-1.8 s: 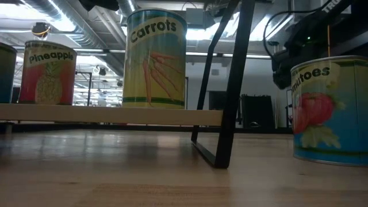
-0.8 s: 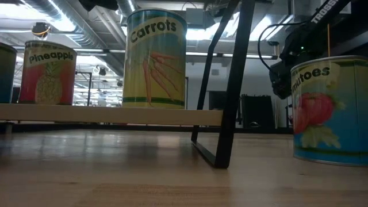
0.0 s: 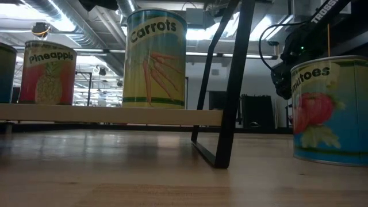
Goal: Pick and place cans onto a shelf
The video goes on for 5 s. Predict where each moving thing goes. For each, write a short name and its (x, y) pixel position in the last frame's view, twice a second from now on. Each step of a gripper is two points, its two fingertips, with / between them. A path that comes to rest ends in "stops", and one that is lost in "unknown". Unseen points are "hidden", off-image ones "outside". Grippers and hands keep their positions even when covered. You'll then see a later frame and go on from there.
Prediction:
right gripper: (305, 122)/(317, 122) (308, 128)/(317, 128) (307, 125)/(317, 125) (307, 115)/(322, 115) (316, 106)/(335, 106) (323, 111)/(344, 111) (320, 114)/(340, 114) (317, 117)/(337, 117) (315, 119)/(333, 119) (312, 121)/(329, 121) (309, 123)/(324, 123)

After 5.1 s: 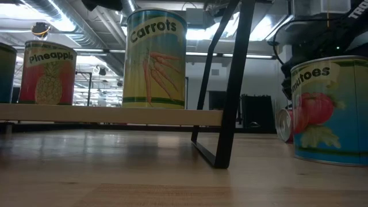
green beans can: (294, 125) (294, 125) (294, 125) (294, 125) (293, 125) (290, 125) (287, 125) (282, 125) (277, 122) (271, 114) (267, 111)
left gripper: (91, 11)/(120, 10) (141, 20)/(173, 16) (178, 42)/(212, 35) (207, 72)/(241, 65) (222, 92)/(252, 84) (228, 105)/(250, 98) (232, 115)/(249, 109) (236, 120)/(249, 118) (244, 127)/(253, 123) (246, 128)/(252, 122) (243, 126)/(249, 121)
right gripper: (308, 123)/(323, 123) (305, 100)/(323, 100) (305, 96)/(325, 96) (308, 105)/(327, 105) (308, 112)/(324, 112) (305, 118)/(319, 118) (302, 121)/(313, 121) (300, 120)/(308, 120) (296, 115)/(302, 115) (287, 100)/(293, 101) (280, 93)/(288, 95)

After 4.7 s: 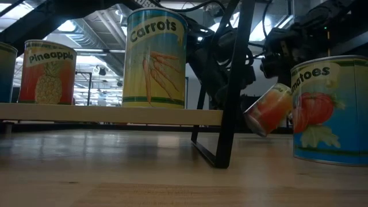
green beans can: (269, 110) (266, 112) (262, 115) stops
left gripper: (244, 126)/(250, 121) (242, 126)/(249, 121) (241, 126)/(248, 121) (240, 126)/(247, 121) (228, 113)/(236, 110) (211, 65)/(218, 66) (161, 12)/(171, 10) outside outside (125, 33)/(131, 31) (125, 33)/(131, 31)
right gripper: (282, 93)/(288, 94) (279, 93)/(288, 95) (276, 93)/(288, 95) (274, 93)/(288, 95) (267, 80)/(283, 83) (258, 49)/(273, 54) (255, 36)/(269, 42) (261, 43)/(275, 47) (261, 68)/(269, 67) (262, 87)/(265, 84) (262, 97)/(266, 94)

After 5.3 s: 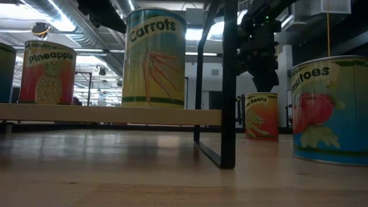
green beans can: (262, 117) (246, 101) (229, 85) (213, 68) hidden hidden (120, 32) (112, 42) (109, 58) (108, 71) (107, 72)
left gripper: (125, 33)/(131, 31) (125, 33)/(131, 31) (125, 33)/(131, 31) (125, 33)/(131, 31) (115, 27)/(121, 25) (105, 20)/(110, 18) (94, 11)/(99, 10) (92, 11)/(96, 9) (90, 13)/(95, 12) stops
right gripper: (263, 102)/(266, 99) (249, 86)/(253, 84) (235, 70)/(239, 69) (221, 54)/(225, 54) (183, 35)/(187, 35) (153, 20)/(158, 22) (136, 13)/(141, 16) (128, 21)/(133, 23) (127, 35)/(132, 37) (127, 48)/(132, 50) (127, 49)/(132, 52)

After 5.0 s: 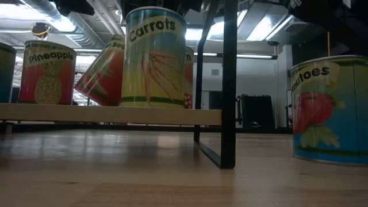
green beans can: (107, 72) (106, 73) (106, 73) (106, 73) (107, 73) (110, 74) (112, 75) stops
left gripper: (89, 15)/(94, 13) (89, 15)/(94, 13) (89, 15)/(94, 13) (89, 15)/(94, 13) (89, 15)/(94, 13) (91, 16)/(96, 15) (95, 19)/(99, 17) (97, 21)/(101, 20) (94, 25)/(98, 24) (95, 27)/(98, 27) (97, 28)/(100, 28)
right gripper: (127, 49)/(132, 52) (126, 49)/(132, 52) (126, 49)/(133, 52) (126, 49)/(134, 52) (127, 47)/(139, 51) (131, 43)/(146, 47) (138, 37)/(154, 40) (144, 32)/(161, 35) outside outside (265, 49)/(300, 54)

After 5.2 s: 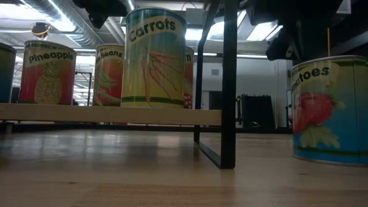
blue tomatoes can: (336, 110) (336, 110) (336, 110) (335, 110) (317, 101) (262, 84) (223, 83) (210, 107) (204, 113) (199, 115) (195, 116)
right gripper: (269, 58)/(308, 66) (272, 70)/(313, 81) (287, 78)/(310, 83) (297, 83)/(306, 84) (289, 76)/(298, 76) (253, 65)/(260, 66) (225, 68)/(231, 70) (211, 92)/(216, 94) (204, 95)/(210, 96) (200, 92)/(205, 93) (195, 89)/(200, 90)

